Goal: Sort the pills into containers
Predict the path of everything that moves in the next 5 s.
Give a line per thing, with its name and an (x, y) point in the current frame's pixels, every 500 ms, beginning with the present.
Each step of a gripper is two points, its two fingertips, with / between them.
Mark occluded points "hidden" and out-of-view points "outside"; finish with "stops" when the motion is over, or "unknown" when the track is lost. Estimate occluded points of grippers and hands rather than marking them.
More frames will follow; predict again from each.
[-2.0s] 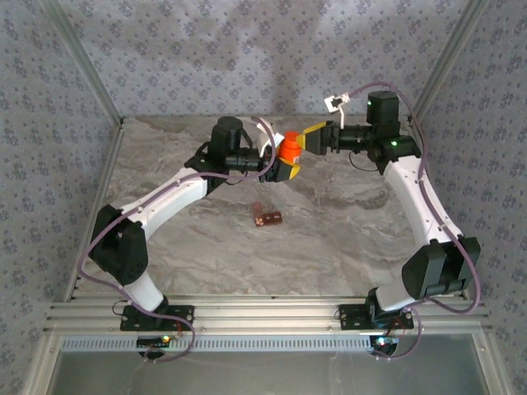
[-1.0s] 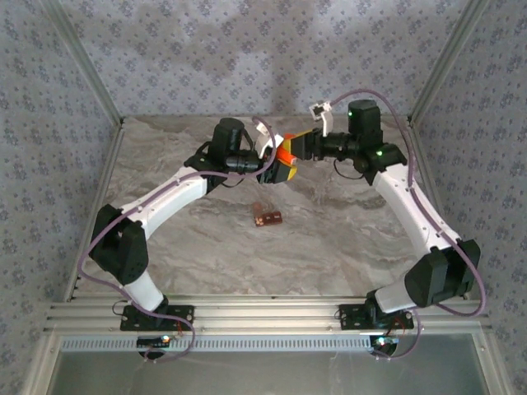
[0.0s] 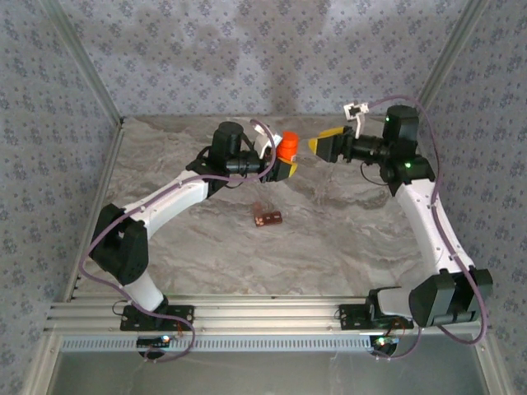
robot's right gripper: (309, 142)/(319, 136) (294, 139)/(300, 134) (289, 141)/(294, 136) (287, 144)/(291, 139) (285, 147)/(291, 142) (280, 150)/(292, 145) (303, 150)/(311, 143) (290, 141)/(297, 134) (289, 142)/(294, 138) (280, 144)/(289, 141) (283, 150)/(298, 146)

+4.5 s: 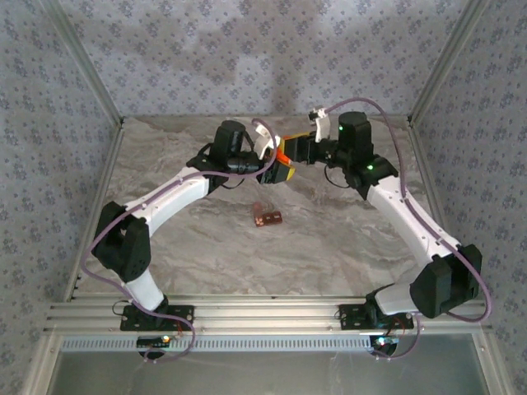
robot's right gripper: (280, 144)/(289, 141) (283, 151)/(299, 146) (298, 144)/(304, 138) (288, 143)/(292, 137) (289, 146)/(293, 142) (281, 148)/(289, 146) (296, 144)/(310, 140) (302, 140)/(309, 135) (285, 141)/(291, 136) (283, 144)/(288, 139) (286, 146)/(289, 142)

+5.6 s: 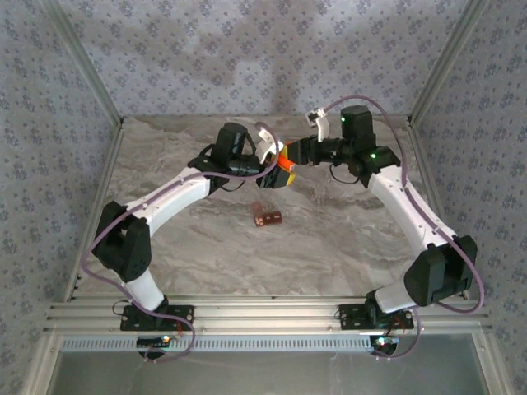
robot's right gripper: (282, 151)/(290, 148) (286, 151)/(300, 146) (305, 143)/(313, 138) (288, 144)/(295, 137) (287, 147)/(292, 142) (281, 145)/(289, 142) (294, 142)/(307, 139) (301, 143)/(307, 136) (288, 148)/(293, 141) (284, 147)/(290, 143) (285, 149)/(298, 145)

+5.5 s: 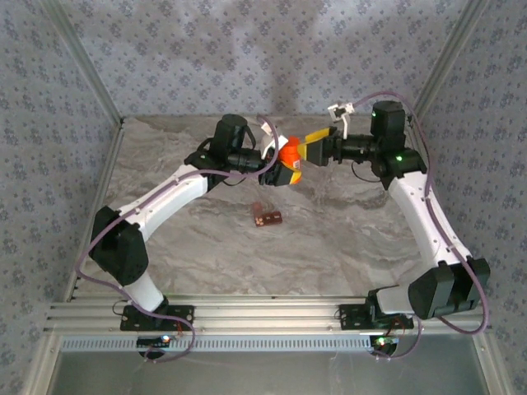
orange pill bottle: (290, 156) (289, 158) (291, 162) (309, 175) (323, 192) (326, 195) (328, 196) hidden hidden (329, 196) (329, 196)
robot's left gripper: (296, 164)/(299, 174) (296, 169)/(298, 178) (294, 170)/(297, 179) (277, 161)/(288, 182) (239, 151)/(263, 164) (219, 147)/(248, 154) (213, 147)/(243, 152) (210, 158)/(238, 162) (230, 174)/(236, 175) (243, 185)/(243, 185) (251, 193)/(251, 193)
robot's right gripper: (298, 148)/(306, 140) (282, 155)/(288, 147) (282, 157)/(286, 151) (303, 162)/(313, 161) (318, 180)/(330, 180) (321, 182)/(336, 184) (321, 179)/(344, 182) (296, 169)/(314, 167) (277, 213)/(291, 213) (277, 218)/(289, 218) (276, 217)/(287, 217)

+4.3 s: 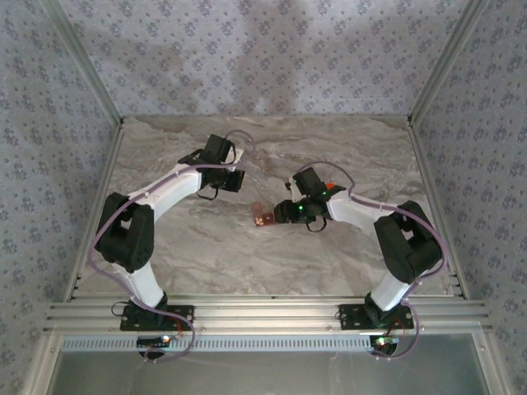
robot's left gripper: (239, 183)/(239, 183) (248, 189)/(248, 189) (255, 198)/(255, 198) (257, 200)/(257, 200) (262, 202)/(262, 202) (255, 199)/(255, 199) (255, 201)/(255, 201) (259, 203)/(259, 203) (262, 214)/(262, 214) (250, 203)/(250, 203) (249, 215)/(249, 215)

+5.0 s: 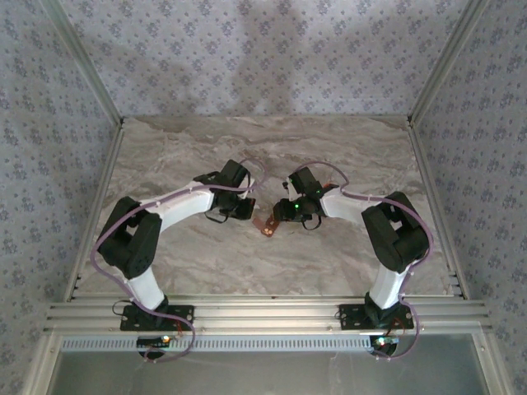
robot's left gripper: (249, 215)/(249, 215) (253, 220)/(253, 220) (262, 221)/(262, 221) (270, 219)/(270, 219) (257, 213)/(257, 213) (254, 221)/(254, 221) (261, 226)/(261, 226) (268, 225)/(268, 225) (273, 230)/(273, 230) stops

